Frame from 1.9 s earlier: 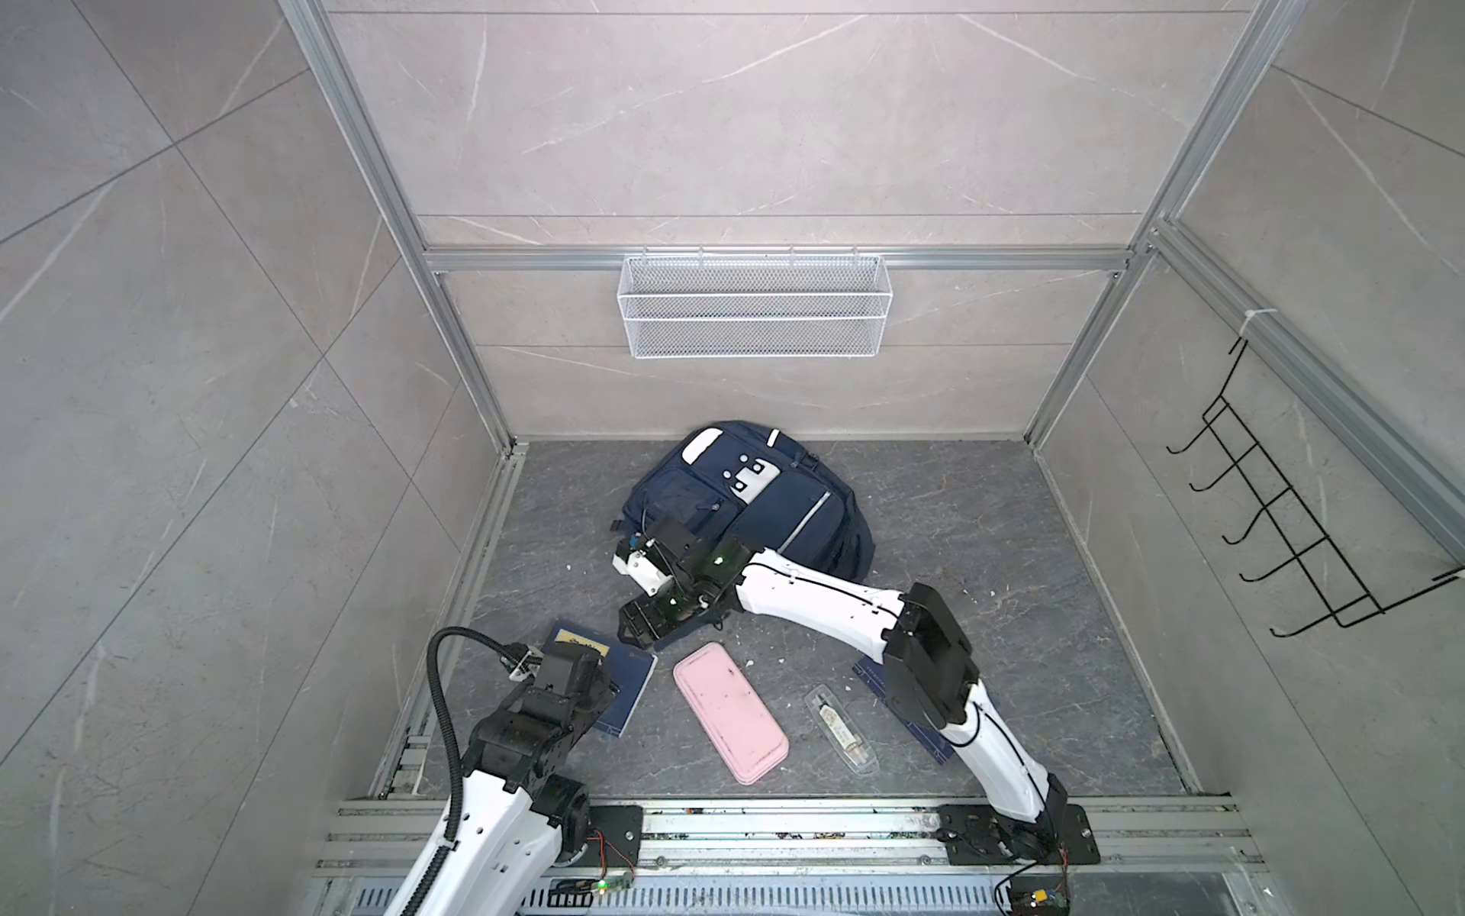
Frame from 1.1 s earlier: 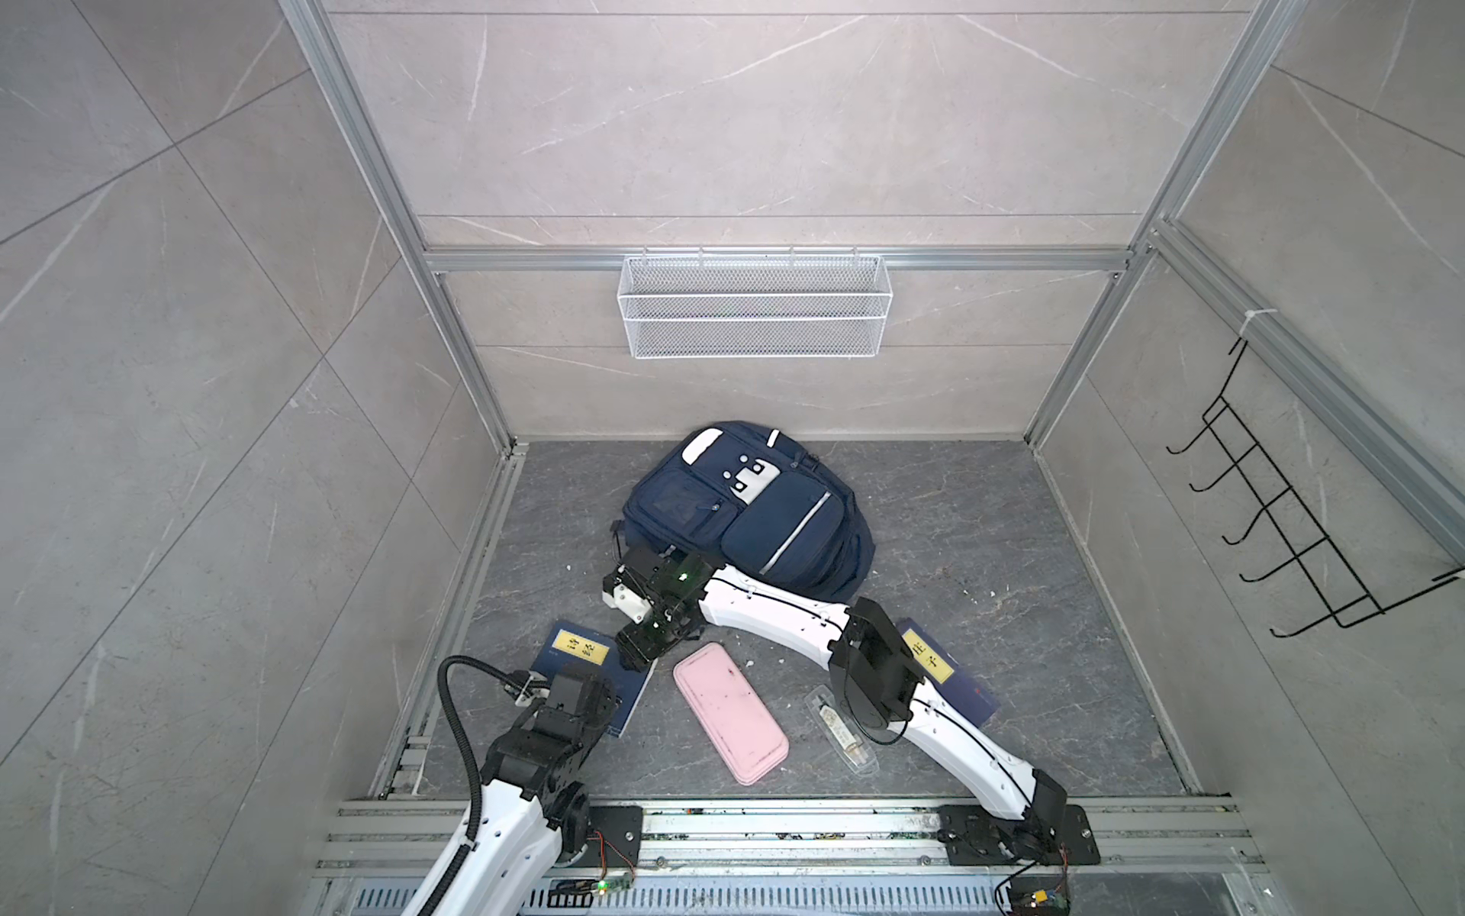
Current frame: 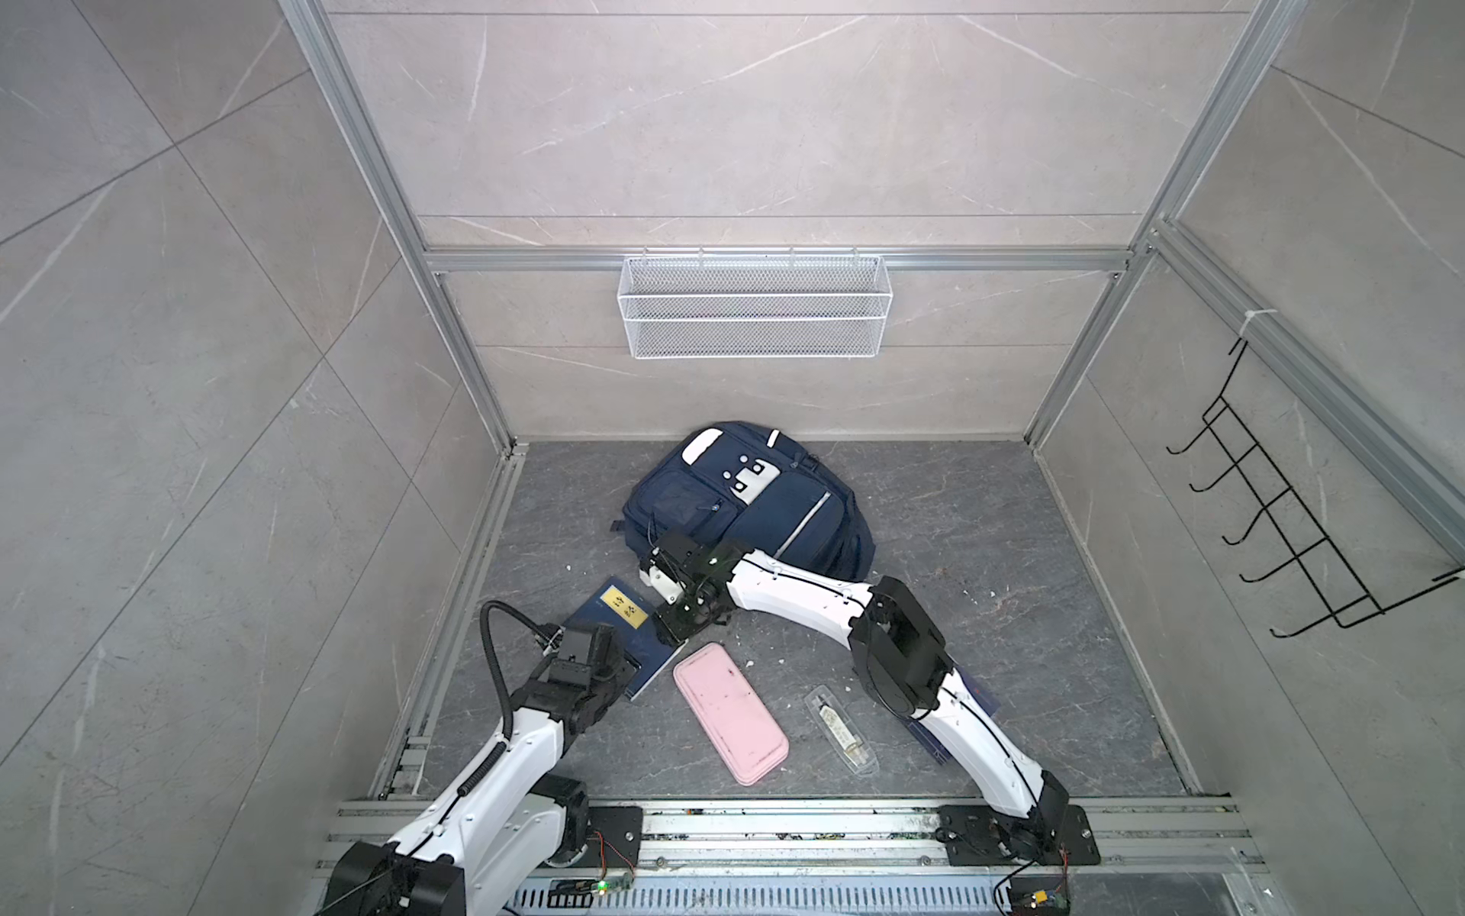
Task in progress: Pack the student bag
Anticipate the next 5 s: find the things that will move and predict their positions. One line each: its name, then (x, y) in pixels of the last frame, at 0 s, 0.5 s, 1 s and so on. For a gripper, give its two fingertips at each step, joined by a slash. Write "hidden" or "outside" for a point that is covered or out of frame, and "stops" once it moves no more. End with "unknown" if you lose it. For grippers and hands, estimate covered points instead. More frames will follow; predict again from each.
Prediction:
navy book with yellow label: (625, 637) (626, 637) (627, 637) (627, 637) (627, 637) (627, 628) (625, 617) (624, 602) (631, 568) (670, 552) (695, 546)
left gripper: (630, 660)/(625, 673) (620, 653)/(616, 669) (617, 650)/(613, 666) (624, 652)/(617, 672) (623, 658)/(616, 675) (618, 655)/(614, 668) (615, 643)/(614, 653) (614, 622)/(615, 631) (617, 592)/(619, 601) (649, 572)/(650, 581) (668, 562)/(668, 572)
right gripper: (659, 625)/(668, 637) (653, 614)/(662, 627) (648, 607)/(658, 621) (646, 605)/(655, 619) (645, 605)/(655, 618) (647, 605)/(656, 618) (650, 606)/(659, 620) (661, 600)/(670, 615) (705, 556)/(711, 578) (711, 551)/(715, 579) (708, 548)/(705, 571)

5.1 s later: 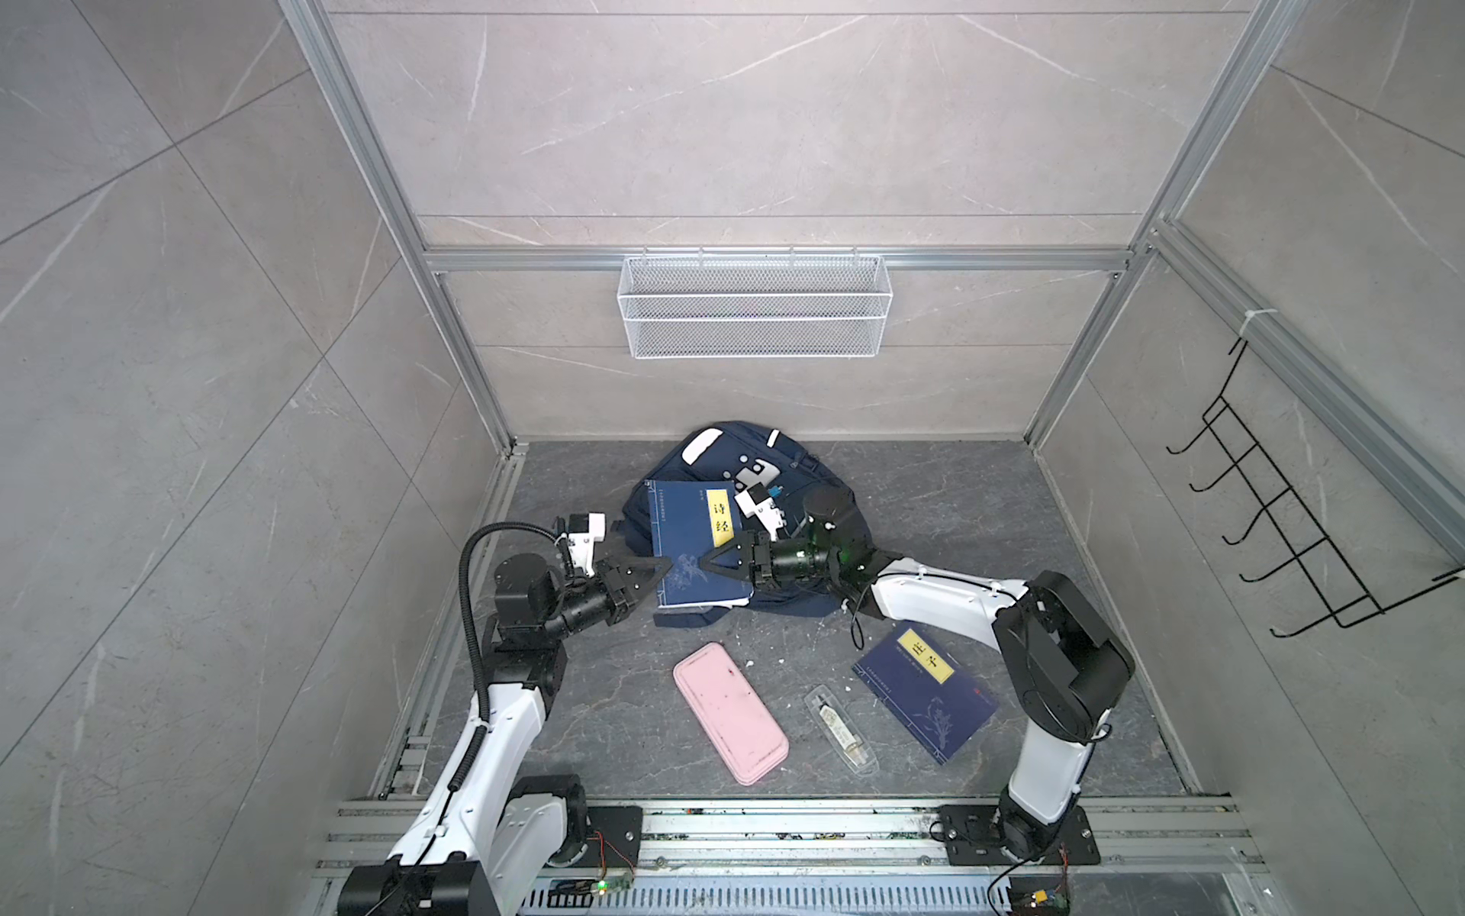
navy book with yellow label: (698, 545) (699, 547) (700, 549) (702, 550) (705, 550) (710, 557) (784, 552) (871, 545) (920, 545) (916, 550) (904, 546)
left gripper: (671, 561)/(671, 570) (672, 564)/(672, 572) (673, 567)/(673, 574) (675, 568)/(675, 575) (677, 568)/(675, 578) (683, 573)/(679, 590) (717, 562)/(713, 581) (770, 551)/(765, 570) (827, 552)/(819, 567) (848, 556)/(839, 566) (829, 523)/(824, 530)
right gripper: (707, 547)/(703, 568) (714, 544)/(711, 561) (720, 541)/(719, 553) (721, 540)/(721, 550) (719, 537)/(719, 546) (722, 543)/(722, 552) (795, 542)/(797, 552) (879, 544)/(880, 553) (923, 551)/(923, 561) (918, 556)/(918, 565) (910, 549)/(910, 558)

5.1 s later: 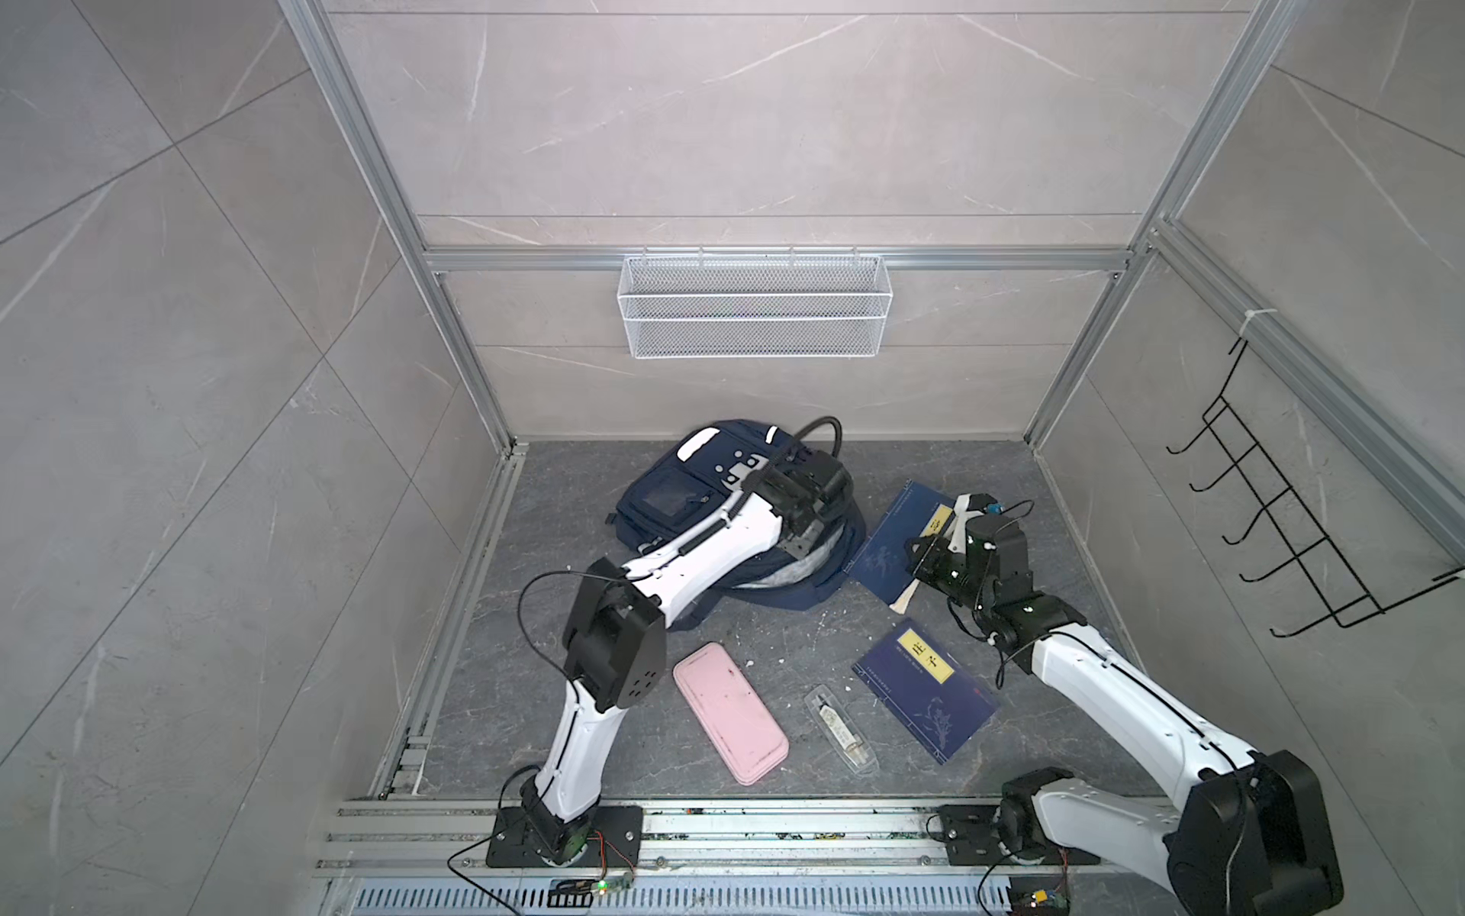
navy backpack: (742, 513) (753, 527) (755, 529) (746, 527) (734, 525) (715, 531) (698, 527) stops
navy book with yellow label: (902, 545) (858, 540) (792, 518) hidden hidden hidden hidden hidden hidden hidden hidden
left gripper: (824, 515)/(820, 522) (769, 481)/(765, 488) (762, 488)/(758, 495) (744, 483)/(739, 490) (722, 487)/(718, 494) (713, 506)/(709, 513) (757, 541)/(751, 548) (775, 566)/(765, 577) (842, 634)/(830, 650) (894, 687)/(881, 704) (901, 701)/(887, 717)
right gripper: (909, 547)/(909, 556) (868, 538)/(868, 547) (806, 520)/(806, 529) (769, 536)/(771, 545) (759, 538)/(764, 552) (788, 539)/(795, 559) (877, 552)/(882, 576) (899, 590)/(897, 616) (913, 616)/(908, 642) (922, 634)/(919, 659) (924, 641)/(922, 666)

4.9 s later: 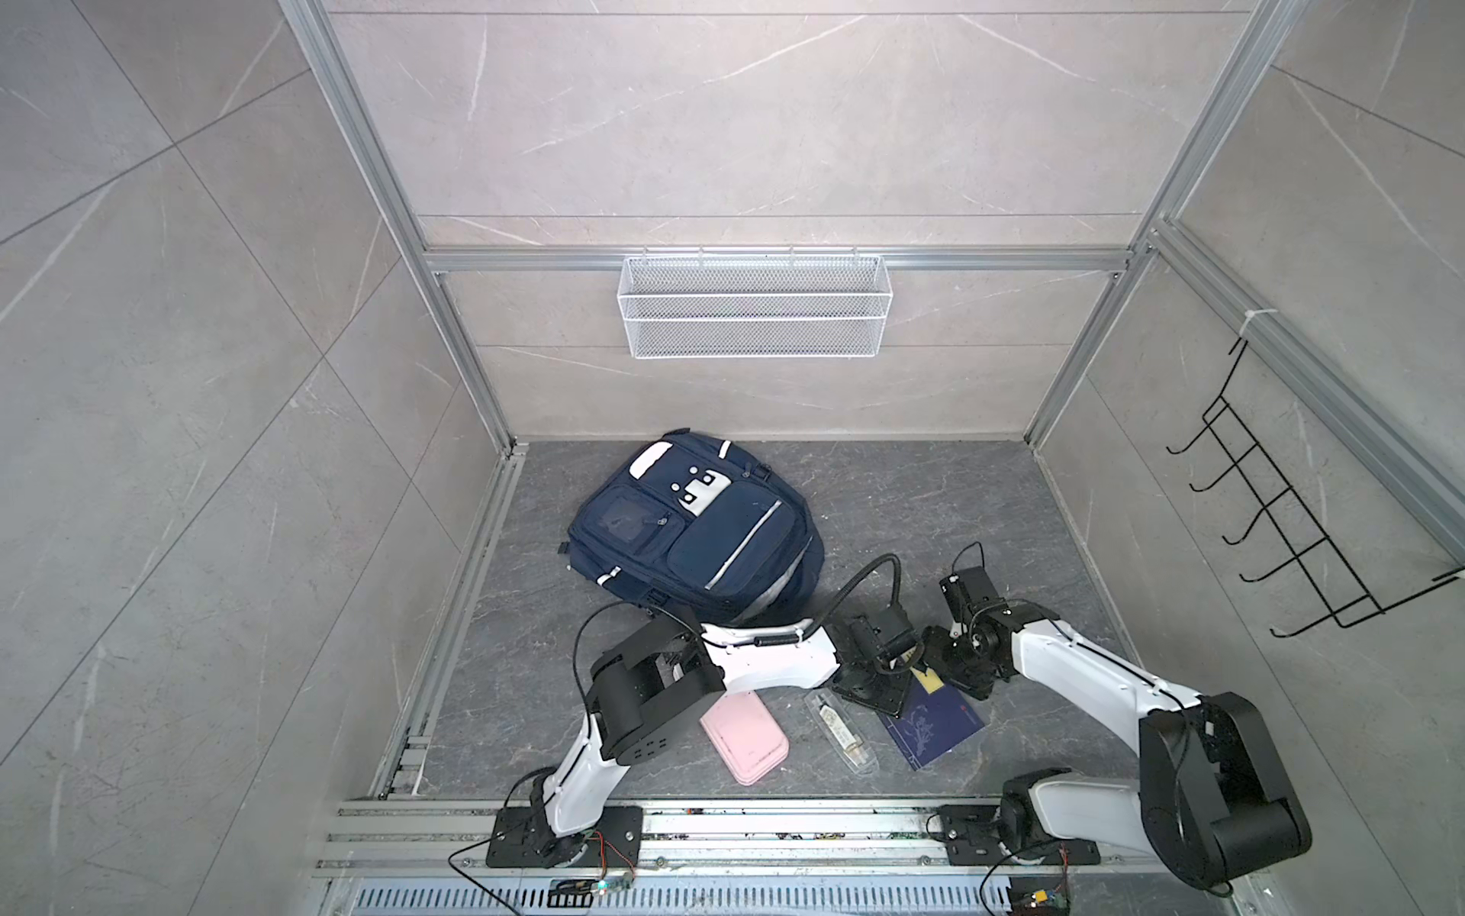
indigo book with yellow label: (918, 701) (915, 698) (901, 667) (882, 631) (879, 625) (884, 624) (889, 622) (895, 619) (897, 610) (871, 575) (829, 543)
left gripper: (902, 701)/(888, 717) (898, 702)/(884, 717) (884, 665)/(871, 680) (866, 600)/(854, 614) (859, 600)/(850, 615) (862, 598)/(855, 617) (867, 594)/(861, 615) (876, 594)/(870, 616) (883, 597)/(877, 612) (853, 571)/(850, 580) (812, 540)/(810, 549)
right gripper: (925, 641)/(923, 666) (923, 641)/(921, 666) (913, 627)/(910, 650) (903, 613)/(897, 632) (911, 617)/(904, 635) (915, 618)/(908, 636) (917, 617)/(910, 635) (918, 616)/(911, 634) (917, 605)/(911, 625) (903, 582)/(907, 604) (875, 561)/(889, 583)

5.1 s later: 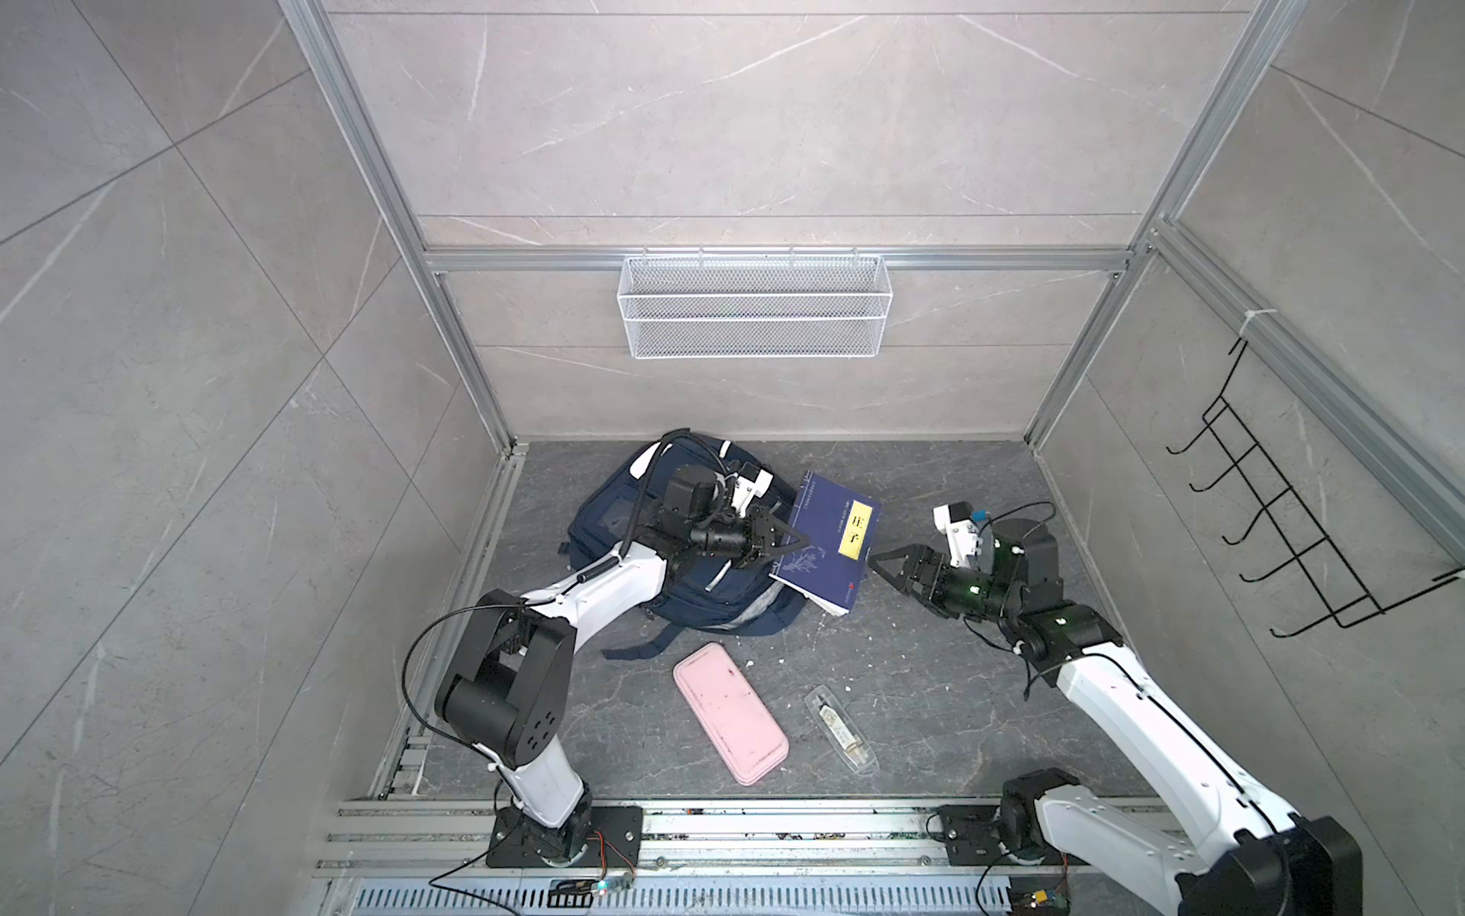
navy backpack: (694, 529) (694, 529) (694, 529) (694, 529) (694, 529) (694, 529) (694, 529) (695, 528) (699, 525) (721, 530) (764, 545)
indigo book with yellow label: (824, 543) (833, 543) (833, 543) (833, 548) (843, 561) (852, 577) (853, 587) (854, 588) (854, 585) (847, 578) (822, 552)
left gripper: (808, 538)/(806, 547) (815, 540)/(813, 550) (815, 540)/(813, 550) (815, 550)/(807, 563) (784, 555)/(772, 576) (739, 563)/(728, 586) (779, 569)/(766, 586) (794, 570)/(785, 579) (802, 545)/(795, 553) (793, 515)/(786, 522) (786, 500)/(779, 507)
right gripper: (870, 556)/(884, 579) (847, 550)/(858, 570) (849, 543)/(854, 556) (849, 550)/(852, 560) (856, 559)/(859, 569) (863, 572)/(865, 582) (865, 582)/(867, 591) (865, 586)/(868, 595) (865, 582)/(868, 591) (858, 576)/(860, 585) (828, 545)/(830, 554)

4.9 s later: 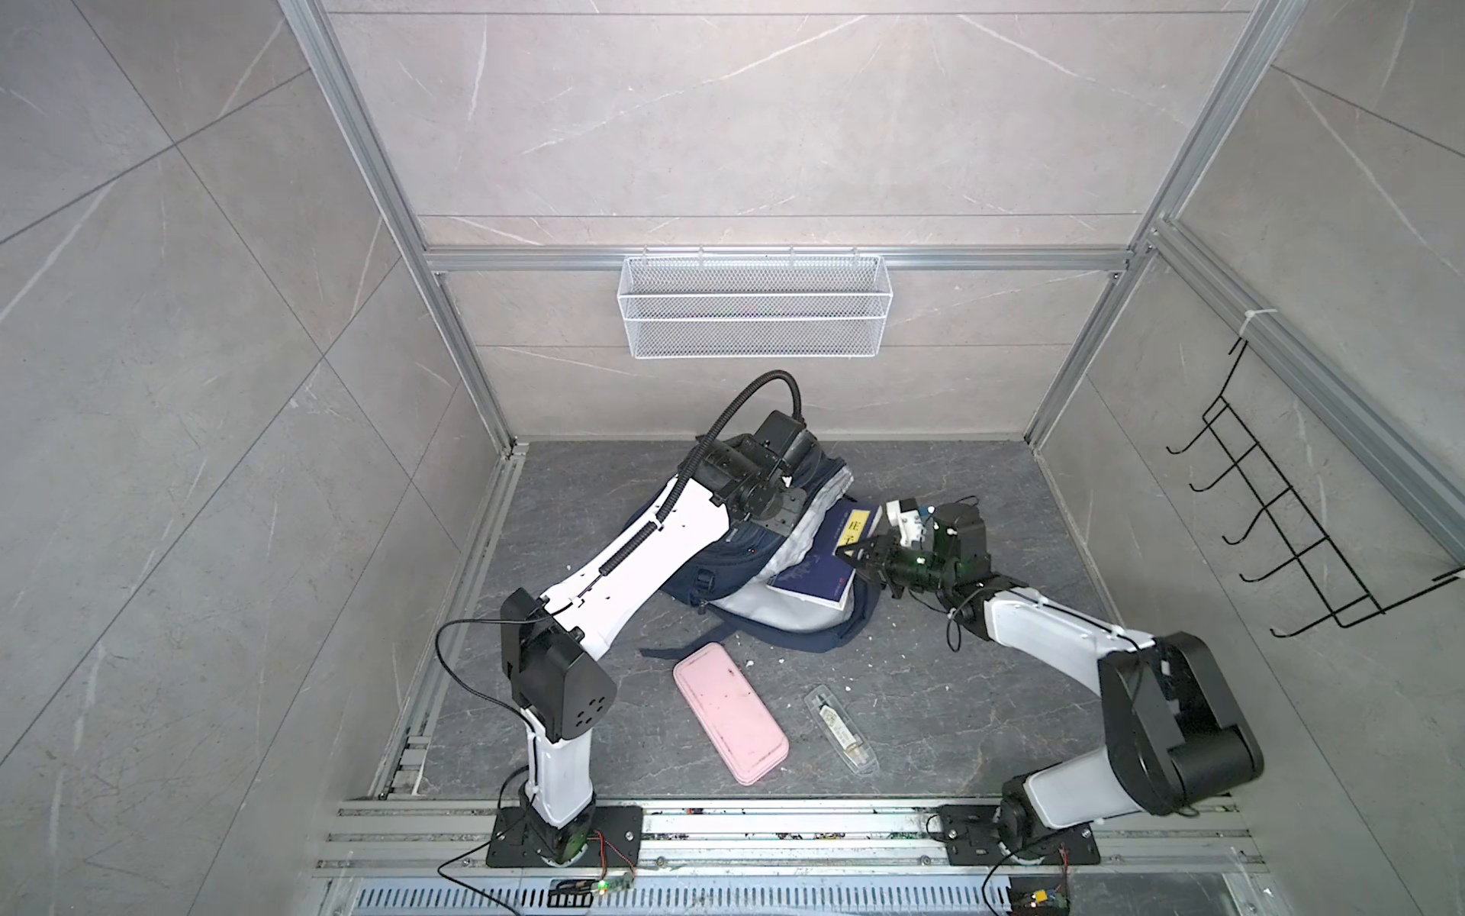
left gripper: (787, 502)/(781, 508) (781, 495)/(774, 502) (774, 497)/(767, 504) (768, 495)/(761, 502) (786, 517)/(779, 524) (812, 546)/(805, 553) (781, 556)/(767, 570) (694, 605)/(684, 621) (686, 591)/(679, 607) (703, 589)/(696, 605) (716, 583)/(710, 599)
right gripper: (838, 547)/(840, 556) (790, 534)/(792, 543) (783, 543)/(787, 556) (787, 547)/(795, 562) (813, 561)/(822, 579) (846, 579)/(855, 599) (835, 605)/(845, 627) (774, 634)/(783, 653) (776, 619)/(783, 637) (763, 620)/(770, 638) (753, 621)/(760, 639)

